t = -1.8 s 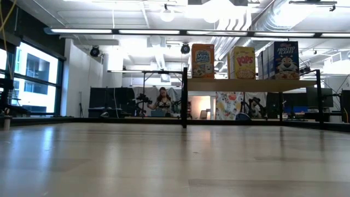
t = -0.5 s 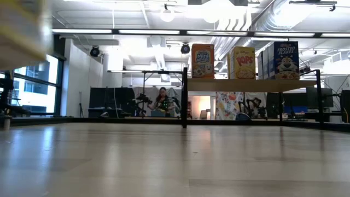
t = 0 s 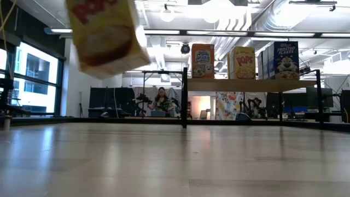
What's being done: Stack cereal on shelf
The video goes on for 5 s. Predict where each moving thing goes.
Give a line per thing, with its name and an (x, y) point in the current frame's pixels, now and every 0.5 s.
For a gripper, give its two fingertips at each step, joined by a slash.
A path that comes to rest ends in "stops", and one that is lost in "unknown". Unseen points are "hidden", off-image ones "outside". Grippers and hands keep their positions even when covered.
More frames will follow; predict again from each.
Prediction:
yellow Corn Pops cereal box: (104, 21) (153, 51) (171, 50) (180, 25) (178, 45) (174, 66) (168, 76) (160, 78) (151, 85) (148, 89) (143, 90)
robot's left gripper: (110, 15)/outside (150, 43)/(147, 39) (165, 44)/(165, 40) (173, 23)/(174, 17) (173, 39)/(173, 33) (168, 63)/(169, 58) (164, 67)/(164, 62) (157, 70)/(156, 66) (148, 77)/(146, 72) stops

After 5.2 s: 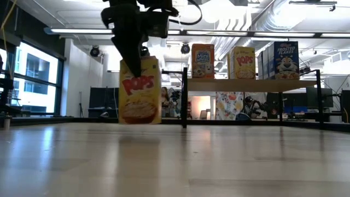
yellow Corn Pops cereal box: (140, 90) (140, 92) (142, 97) (141, 100) stops
robot's left gripper: (142, 80)/(140, 76) (141, 82)/(138, 79) (142, 86)/(139, 84) (142, 90)/(139, 88) (142, 90)/(138, 87) (146, 74)/(142, 70) (137, 60)/(133, 55) (129, 28)/(125, 18) (112, 31)/(109, 23) (107, 40)/(104, 32) (105, 49)/(102, 42)
robot's right gripper: outside outside outside outside outside outside outside outside outside outside outside/(166, 12)

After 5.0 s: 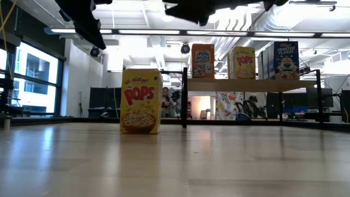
yellow Corn Pops cereal box: (141, 101) (141, 101) (141, 101) (142, 101) (142, 101) (146, 90) (158, 66) (197, 30) (231, 26) (244, 36) (251, 38)
robot's right gripper: outside/(166, 10) (152, 33)/(157, 42) (150, 63)/(156, 68) (150, 79)/(156, 83) (149, 76)/(153, 80) (150, 75)/(153, 78) (164, 46)/(166, 51) (204, 3)/(203, 10) (240, 5)/(238, 10) (254, 28)/(251, 31) (258, 26)/(254, 29)

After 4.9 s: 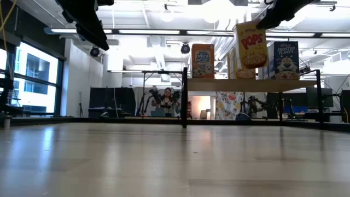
yellow Corn Pops cereal box: (250, 44) (252, 29) (248, 44) (246, 55) (247, 57) (247, 58) stops
robot's left gripper: (109, 49)/(107, 41) (113, 46)/(111, 37) (113, 46)/(111, 37) (113, 46)/(111, 37) (114, 47)/(116, 39) stops
robot's right gripper: (256, 29)/(252, 32) (261, 4)/(257, 9) (255, 28)/(253, 32) (249, 41)/(248, 44) (250, 43)/(249, 46) (252, 46)/(251, 48) (254, 48)/(252, 50) (254, 43)/(253, 45) (257, 33)/(256, 35) (256, 41)/(255, 45) (252, 50)/(253, 53)

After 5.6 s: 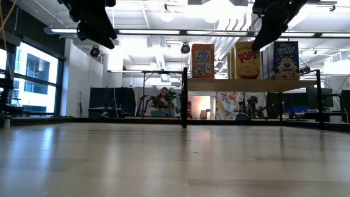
robot's right gripper: (252, 48)/(253, 52) (259, 29)/(260, 36) (289, 10)/(291, 27) outside/(327, 12) outside outside outside outside outside outside outside/(348, 22)

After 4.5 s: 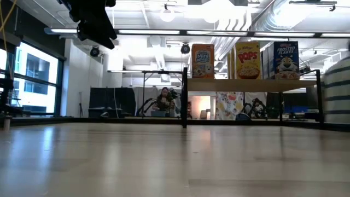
orange Mini-Wheats cereal box: hidden (337, 49) (275, 62) (238, 56) (221, 50) (213, 41) (206, 30) (206, 40) (206, 46) (207, 52) (207, 55)
robot's right gripper: outside outside/(348, 22) (275, 39)/(272, 45) (237, 37)/(235, 41) (226, 37)/(223, 40) (221, 28)/(218, 31) (214, 18)/(212, 22) (213, 27)/(210, 30) (212, 34)/(210, 36) (212, 40)/(209, 41) (211, 44)/(209, 45)

